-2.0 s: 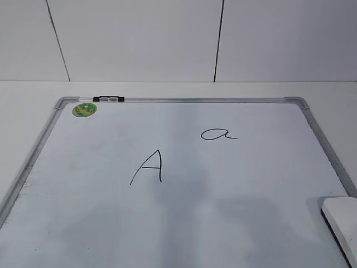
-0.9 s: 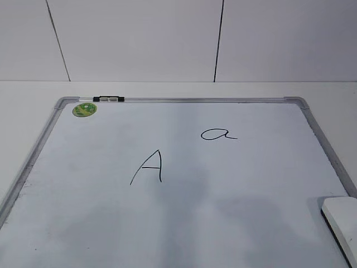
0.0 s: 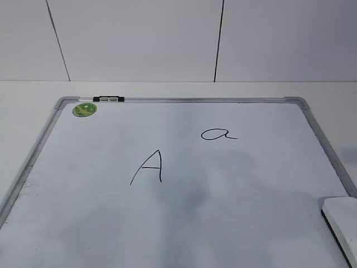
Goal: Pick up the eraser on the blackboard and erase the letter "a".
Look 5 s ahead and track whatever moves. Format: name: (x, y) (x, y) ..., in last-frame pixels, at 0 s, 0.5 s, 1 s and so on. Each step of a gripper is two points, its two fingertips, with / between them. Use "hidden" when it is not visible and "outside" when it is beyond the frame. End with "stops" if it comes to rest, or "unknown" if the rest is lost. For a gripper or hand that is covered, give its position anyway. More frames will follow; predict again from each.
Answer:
right gripper: outside outside outside outside outside outside (356, 232)/(356, 229) (354, 248)/(356, 243) (343, 246)/(356, 241) (337, 240)/(356, 236) (337, 243)/(356, 238)

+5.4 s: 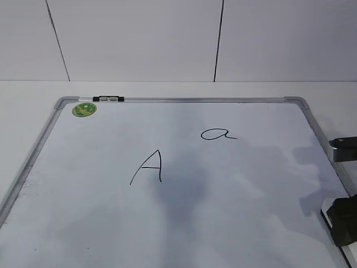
white board eraser: (356, 238) (356, 238) (356, 238) (356, 235) (356, 220) (356, 202) (356, 196) (356, 192) (356, 189) (356, 187) (356, 186)
right gripper: (337, 246)/(356, 240) (337, 246)/(356, 240) (337, 246)/(356, 240) (339, 242)/(356, 236) (345, 230)/(356, 224) (356, 210)/(356, 205) (356, 205)/(356, 199) (356, 201)/(356, 195) (356, 197)/(356, 191) (356, 196)/(356, 190) (356, 194)/(356, 188)

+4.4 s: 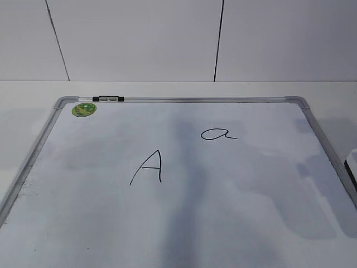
white board eraser: (356, 188) (356, 186) (356, 184) (356, 184) (356, 184) (356, 184) (356, 184) (356, 182) (351, 169) (308, 148) (259, 136)
left gripper: outside outside (3, 160)/(22, 157) (9, 172)/(24, 170) (9, 173)/(25, 171) (13, 174)/(26, 172) (16, 175)/(26, 173) stops
right gripper: (356, 196)/(356, 190) (356, 194)/(356, 188) (356, 192)/(356, 186) (356, 192)/(356, 186) (356, 192)/(356, 186) (356, 192)/(356, 186) (356, 192)/(356, 186) (356, 191)/(356, 185) (342, 176)/(356, 169) (290, 149)/(322, 140) (241, 135)/(275, 125)

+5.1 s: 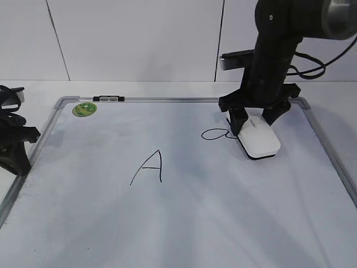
white board eraser: (254, 136) (248, 139) (208, 146) (228, 139) (249, 132) (233, 138) (205, 148) (229, 133) (291, 169) (330, 158) (329, 162)
right gripper: (235, 135)/(268, 125) (230, 139)/(262, 129) (191, 149)/(221, 134) (211, 141)/(242, 129) (232, 133)/(263, 123) (215, 140)/(246, 128) (187, 151)/(218, 136) (210, 135)/(244, 119) (269, 169)/(307, 153) (309, 156)/(352, 151) (307, 160)/(349, 155)

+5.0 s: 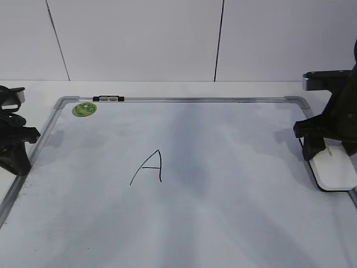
left gripper: (18, 175)/(26, 174) (18, 175)/(26, 174) (17, 175)/(26, 173) (16, 175)/(26, 173) (13, 168)/(24, 167) (7, 143)/(15, 141) (0, 117)/(6, 114) outside outside outside outside
right gripper: (307, 160)/(349, 155) (306, 158)/(348, 153) (310, 150)/(351, 145) (314, 143)/(355, 137) (321, 136)/(356, 130) (338, 132)/(356, 127) (354, 127)/(356, 124) outside outside outside outside

